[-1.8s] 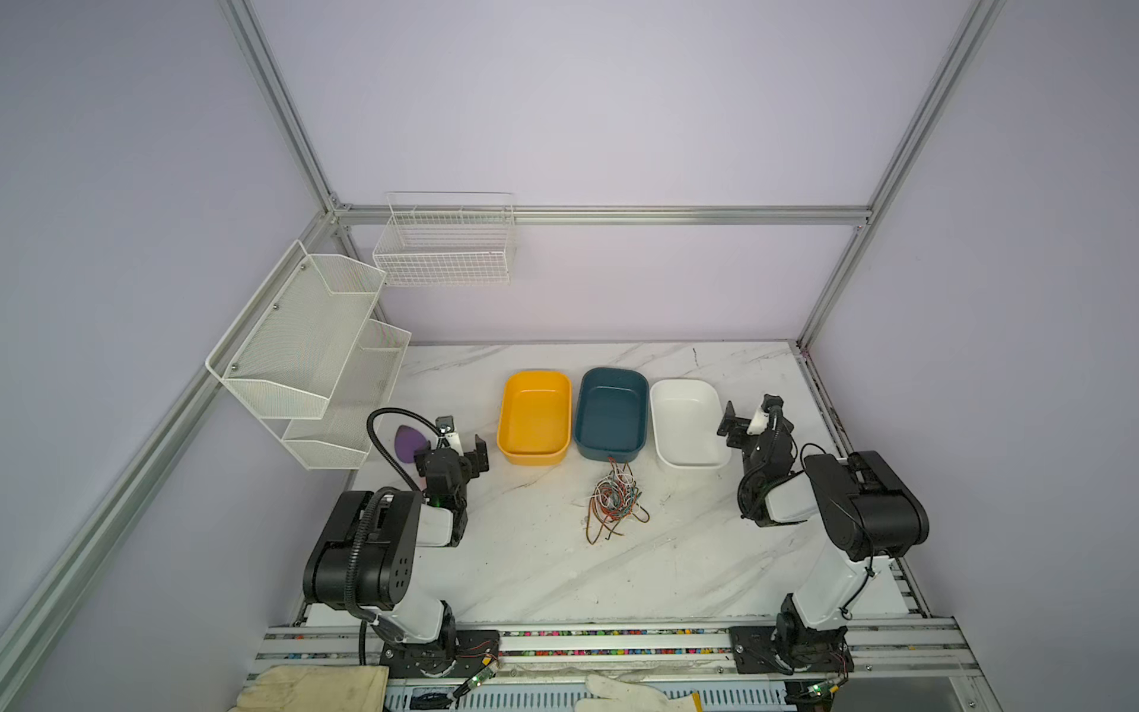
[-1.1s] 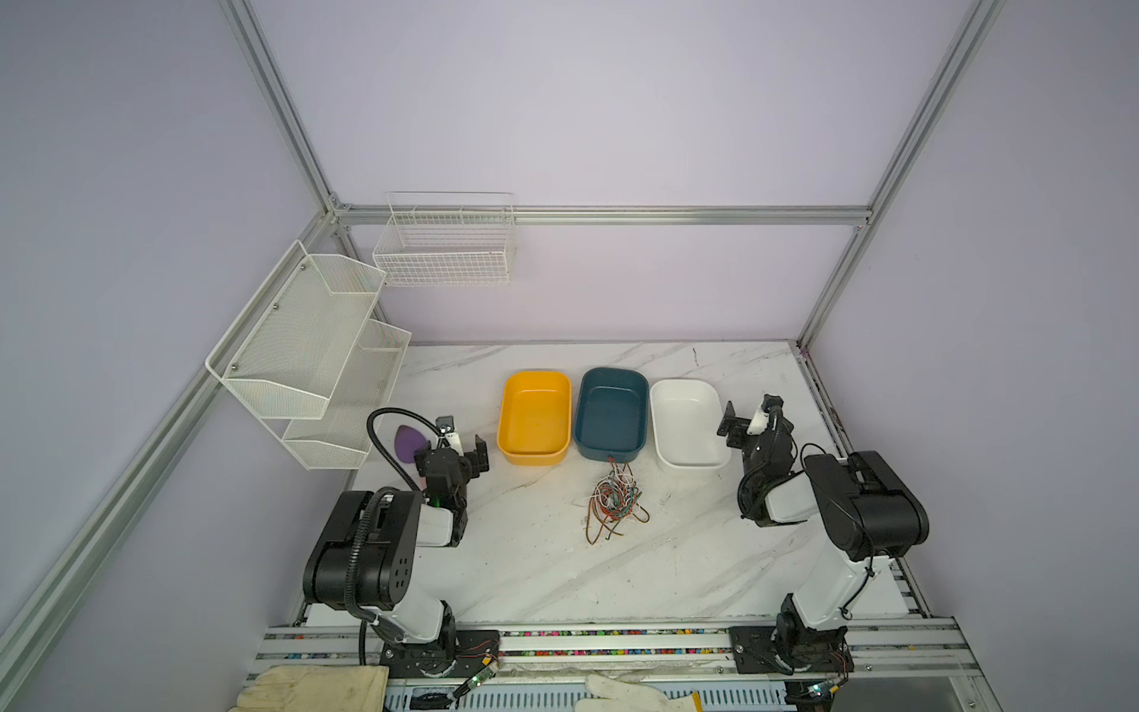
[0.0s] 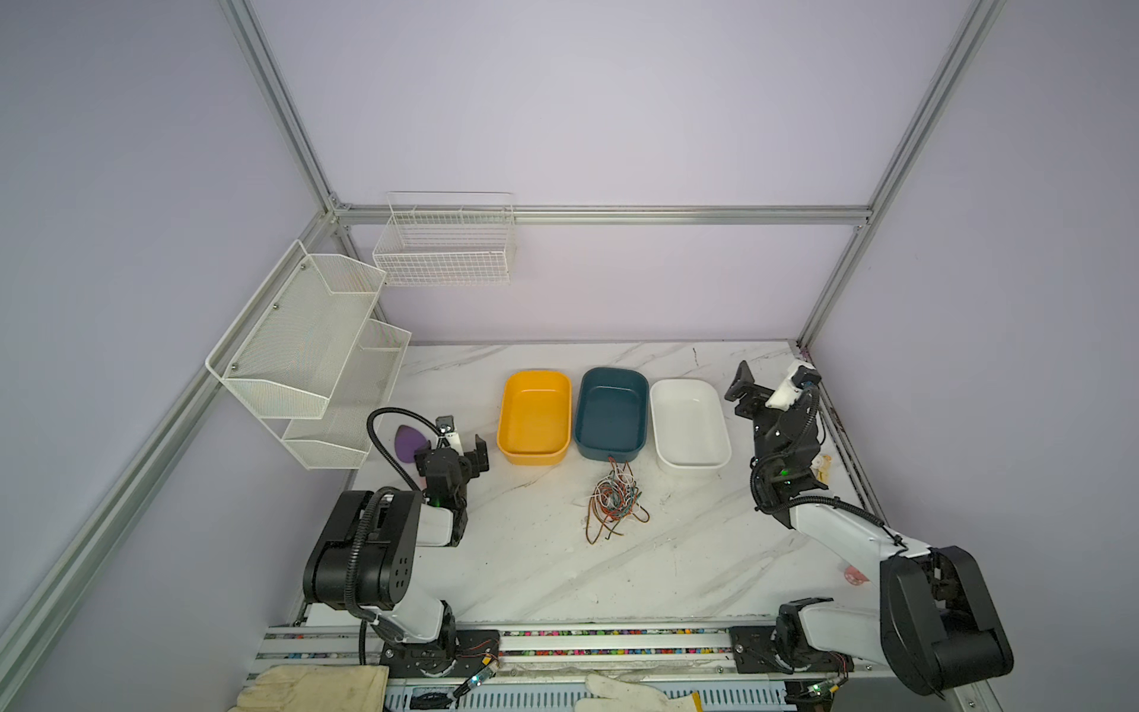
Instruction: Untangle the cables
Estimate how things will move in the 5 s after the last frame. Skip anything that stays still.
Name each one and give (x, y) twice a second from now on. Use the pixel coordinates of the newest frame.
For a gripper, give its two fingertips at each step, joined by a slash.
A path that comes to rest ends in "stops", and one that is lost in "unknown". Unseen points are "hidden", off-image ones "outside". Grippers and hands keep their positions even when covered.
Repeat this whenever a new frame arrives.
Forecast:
robot's left gripper: (432, 442)/(476, 438) (429, 441)/(474, 436) (420, 406)/(465, 388) (473, 459)/(506, 439) (512, 502)/(547, 485) (532, 512)/(567, 495) (555, 521)/(590, 505) (586, 520)/(612, 509) (602, 509)/(607, 506) (601, 510)/(602, 510) (594, 518)/(595, 518)
robot's right gripper: (743, 364)/(788, 377) (701, 382)/(734, 389) (653, 435)/(683, 438) (627, 485)/(653, 486) (632, 496)/(647, 498) (627, 494)/(634, 496) (633, 491)/(635, 491) (633, 494)/(635, 494) (628, 497)/(630, 497) (634, 497)/(639, 496) (635, 495)/(645, 494)

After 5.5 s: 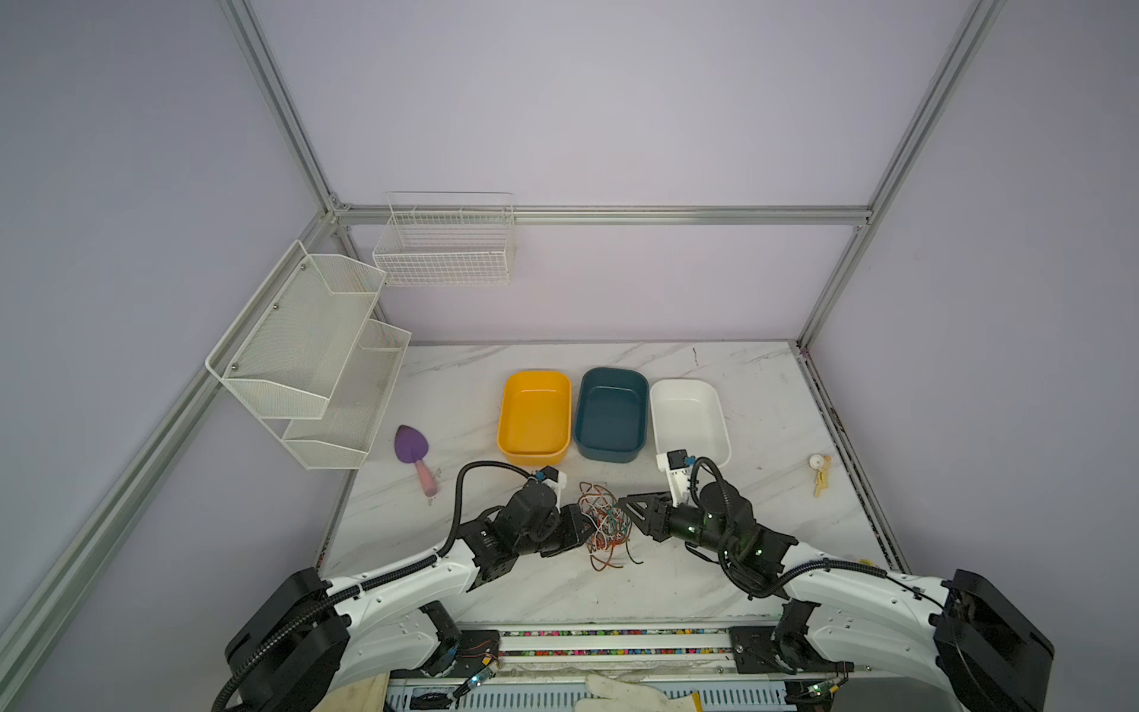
green cable: (612, 518) (612, 519) (612, 520) (612, 520) (612, 519) (616, 512) (621, 498) (618, 489) (616, 482) (627, 473) (637, 458)
red cable: (605, 525) (605, 525) (605, 525) (605, 525) (606, 525) (612, 525) (617, 520) (610, 511) (606, 506) (619, 508) (639, 520)
red cable: (609, 532) (609, 532) (609, 532) (609, 532) (610, 532) (615, 532) (621, 525) (616, 516) (612, 510) (624, 513) (644, 525)
tangled bundle of cables: (607, 525) (607, 526) (607, 527) (607, 527) (608, 527) (614, 526) (619, 521) (612, 512) (608, 508) (619, 513) (637, 525)
robot's right gripper: (619, 503)/(628, 500) (611, 505)/(619, 503) (607, 507)/(613, 505) (612, 501)/(619, 500) (612, 507)/(613, 507) (627, 501)/(628, 501) (635, 488)/(636, 488) (628, 474)/(629, 474) (626, 468)/(627, 468) (643, 456)/(644, 456) (654, 437)/(655, 437)

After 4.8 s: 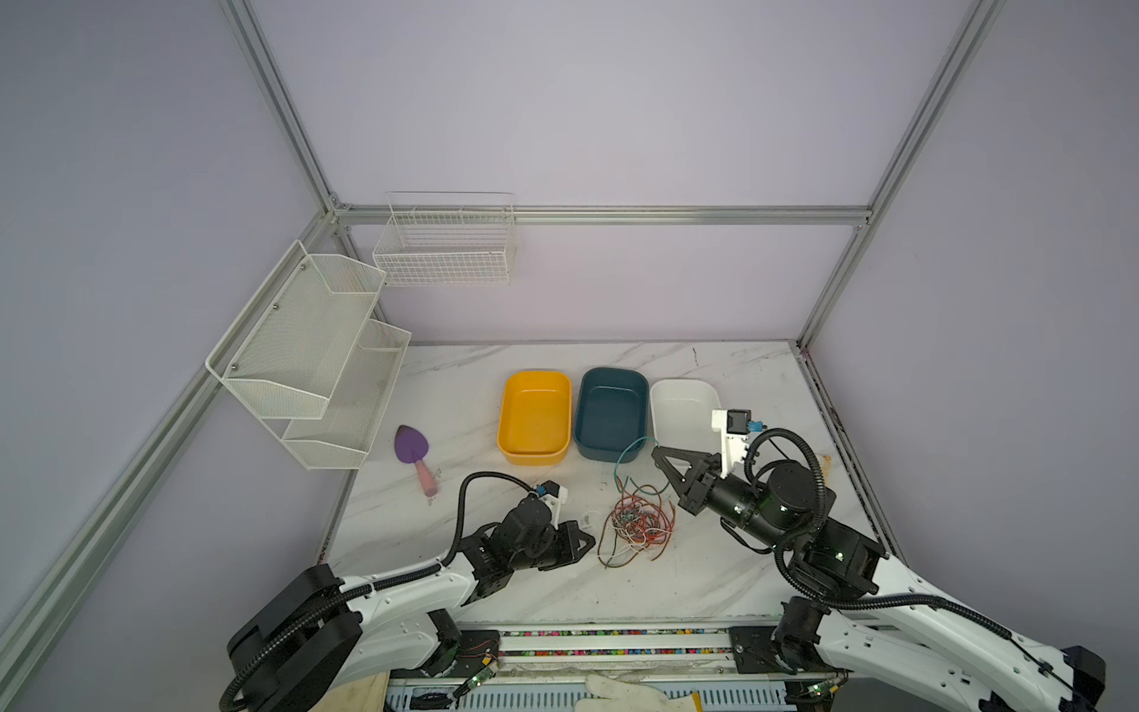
green cable: (634, 468) (640, 448) (644, 441) (667, 428) (690, 427) stops
robot's left gripper: (593, 542)/(594, 542) (580, 541)/(586, 539) (533, 484)/(577, 486) (471, 457)/(525, 463) (486, 465)/(536, 475) (486, 465)/(536, 476) (487, 466)/(538, 477) (491, 467)/(540, 480) stops
robot's right gripper: (654, 451)/(655, 451) (659, 437)/(660, 437) (657, 428)/(659, 428) (702, 397)/(704, 398) (698, 411)/(700, 411) (692, 417)/(699, 419) (689, 407)/(707, 414) (640, 479)/(659, 478) (621, 514)/(641, 512) (624, 513)/(639, 512) (621, 513)/(627, 513)

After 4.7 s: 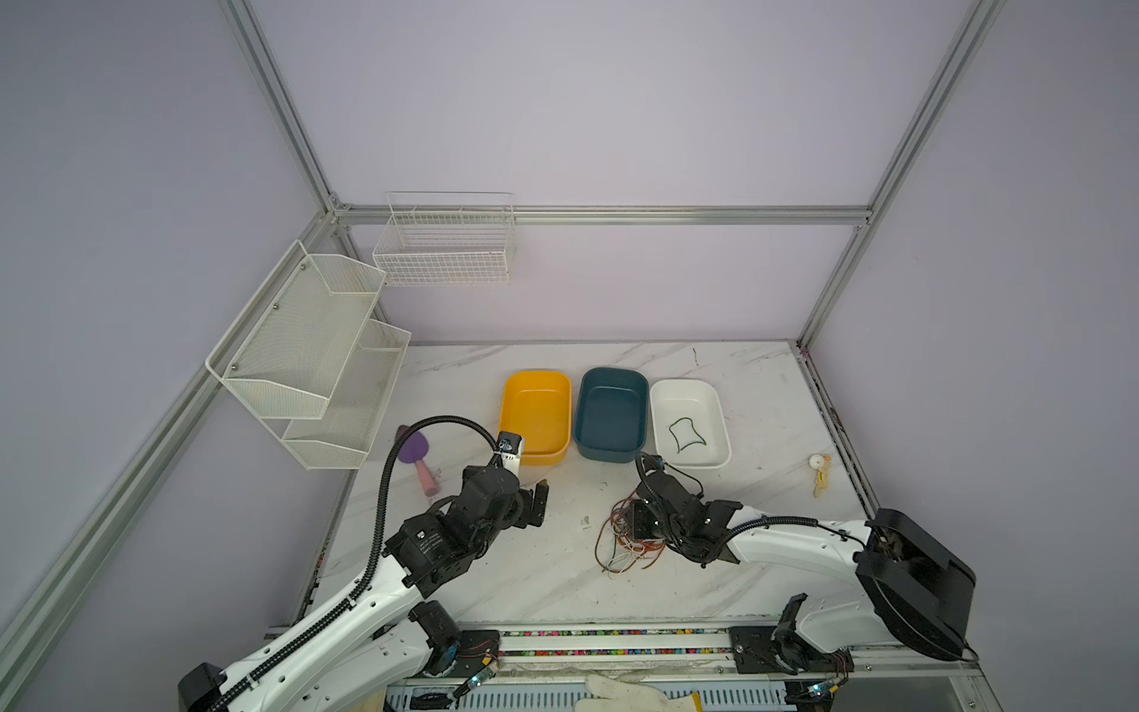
red cable: (628, 523) (619, 516) (608, 511) (600, 509) (597, 509) (598, 509) (598, 511) (597, 519) (594, 507) (591, 490) (591, 473)
red cable: (635, 530) (624, 524) (614, 519) (608, 518) (605, 518) (606, 518) (607, 521) (607, 532) (599, 523) (590, 508) (584, 499)
tangled bundle of cables: (630, 530) (622, 527) (614, 525) (608, 525) (605, 525) (605, 525) (605, 528) (604, 537) (593, 529) (581, 517) (573, 509)
robot's left gripper: (495, 470)/(544, 483) (497, 472)/(545, 486) (527, 495)/(572, 503) (566, 515)/(587, 514) (574, 522)/(593, 518) (585, 521)/(591, 519) (587, 523)/(587, 523) (587, 523)/(587, 523) (585, 521)/(585, 520) (591, 469)/(592, 469) (597, 441)/(597, 441)

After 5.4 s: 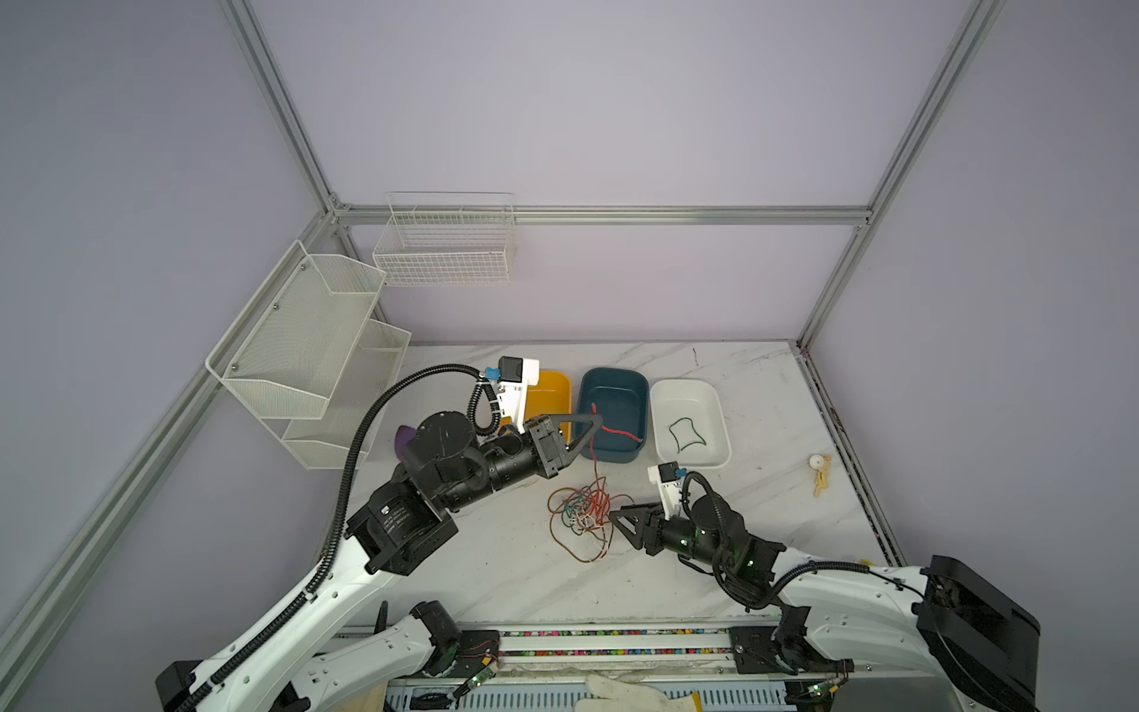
red cable: (598, 463) (609, 438) (607, 414) (605, 389) (563, 375) (535, 372) (539, 387) (538, 406) (538, 414) (539, 422) (539, 424)
robot's left gripper: (601, 420)/(601, 420) (605, 391)/(605, 391) (576, 348)/(576, 348) (562, 321)/(563, 321) (554, 316)/(555, 317) (524, 292)/(525, 292) (526, 316)/(527, 316) (529, 362)/(530, 362) (532, 391)/(533, 391) (533, 421)/(534, 421) (529, 419)/(537, 418)
robot's right gripper: (610, 516)/(621, 511) (598, 513)/(608, 511) (608, 526)/(619, 525) (617, 528)/(627, 526) (635, 506)/(652, 501) (639, 508)/(664, 501) (642, 508)/(668, 498) (635, 515)/(663, 503) (631, 514)/(660, 501) stops

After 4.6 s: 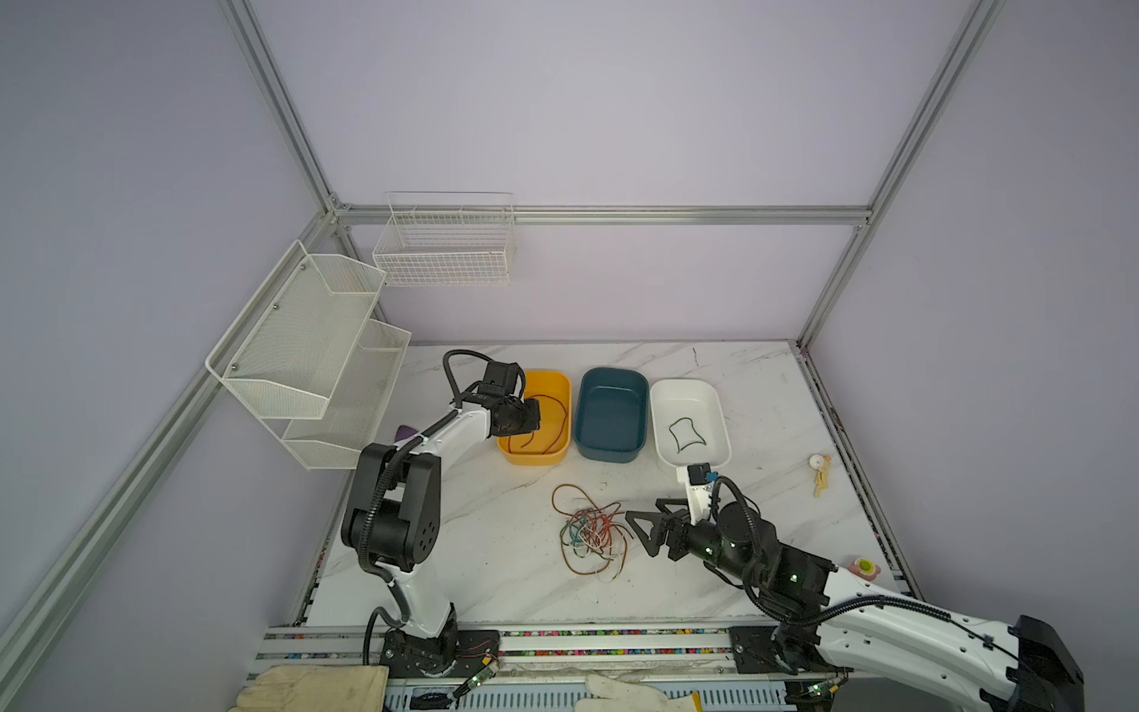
red cable: (600, 527) (600, 527) (600, 527) (600, 527) (600, 527) (599, 527) (597, 525) (596, 515) (597, 495) (600, 473) (619, 442)
robot's left gripper: (533, 421)/(534, 420) (527, 417)/(538, 415) (522, 411)/(543, 409) (522, 408)/(552, 406) (522, 410)/(554, 406) (520, 473)/(550, 466) (523, 515)/(550, 506) (547, 532)/(571, 521) (570, 546)/(592, 536) (576, 560)/(594, 553) (583, 564)/(591, 561)
robot's right gripper: (628, 515)/(657, 503) (622, 516)/(652, 506) (618, 519)/(648, 510) (616, 518)/(647, 510) (615, 520)/(644, 513) (599, 524)/(615, 520) (598, 522)/(600, 522) (594, 503)/(596, 502) (594, 475)/(596, 474) (606, 445)/(608, 444) (632, 417)/(633, 415)

